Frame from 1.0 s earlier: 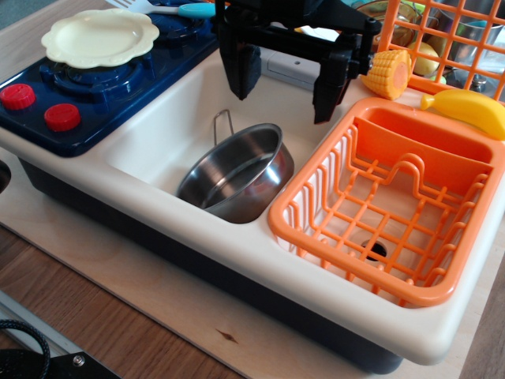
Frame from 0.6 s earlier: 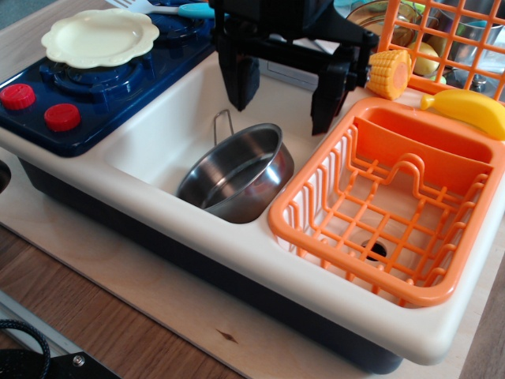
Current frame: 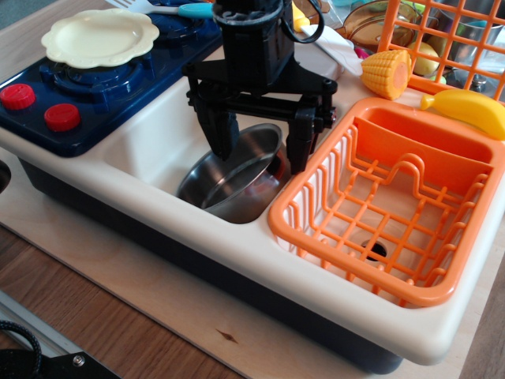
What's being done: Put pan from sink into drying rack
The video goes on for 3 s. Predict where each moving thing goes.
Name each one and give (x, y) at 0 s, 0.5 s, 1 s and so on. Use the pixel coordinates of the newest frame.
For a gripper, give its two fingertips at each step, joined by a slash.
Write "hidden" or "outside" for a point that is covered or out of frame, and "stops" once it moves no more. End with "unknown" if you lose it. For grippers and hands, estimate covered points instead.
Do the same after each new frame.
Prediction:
small steel pan: (235, 172) (234, 173) (231, 165) (240, 148) (338, 151) (427, 165) (387, 193)
black robot gripper: (224, 159)/(297, 173) (242, 171)/(280, 179) (252, 148)/(269, 153) (261, 109)/(276, 112) (382, 120)/(393, 123) (502, 140)/(503, 149) (493, 169)/(503, 195)

